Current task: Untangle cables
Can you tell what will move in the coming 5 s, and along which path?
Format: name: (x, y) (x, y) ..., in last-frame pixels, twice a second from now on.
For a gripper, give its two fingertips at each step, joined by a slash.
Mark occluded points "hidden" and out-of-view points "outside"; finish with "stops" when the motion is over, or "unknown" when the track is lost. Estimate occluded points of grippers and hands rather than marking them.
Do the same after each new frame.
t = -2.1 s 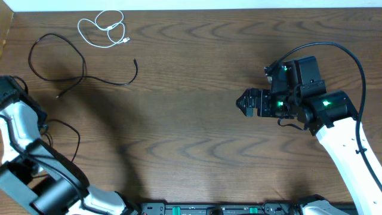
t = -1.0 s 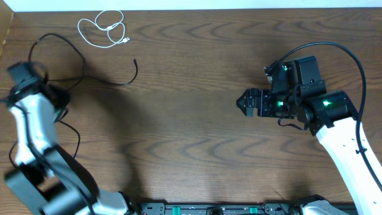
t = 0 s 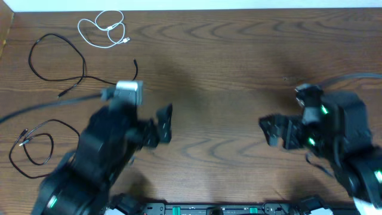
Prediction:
robot's left gripper: (133, 103)/(170, 108) (125, 129)/(161, 136) (125, 129)/(161, 136) (125, 129)/(161, 136) (125, 129)/(161, 136) (125, 130)/(161, 136) (125, 129)/(161, 136) (125, 130)/(161, 136) (125, 130)/(161, 136) (125, 130)/(161, 136) (122, 137)/(158, 144)
robot's right gripper: (262, 122)/(294, 121) (283, 139)/(316, 143) (283, 139)/(316, 143) (286, 142)/(320, 147) (287, 131)/(321, 130) (281, 123)/(314, 119) (279, 121)/(312, 118) stops

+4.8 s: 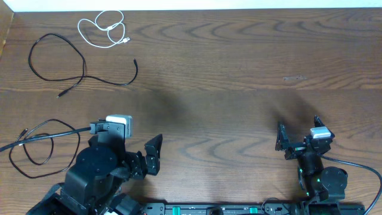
robot's left gripper: (124, 130)/(161, 137) (118, 139)/(154, 143) (118, 131)/(153, 140) (110, 136)/(144, 141) (108, 133)/(142, 139) (114, 124)/(147, 132) (117, 118)/(149, 125) (117, 118)/(147, 121) (114, 121)/(144, 122) (110, 121)/(141, 121) (110, 121)/(141, 121)

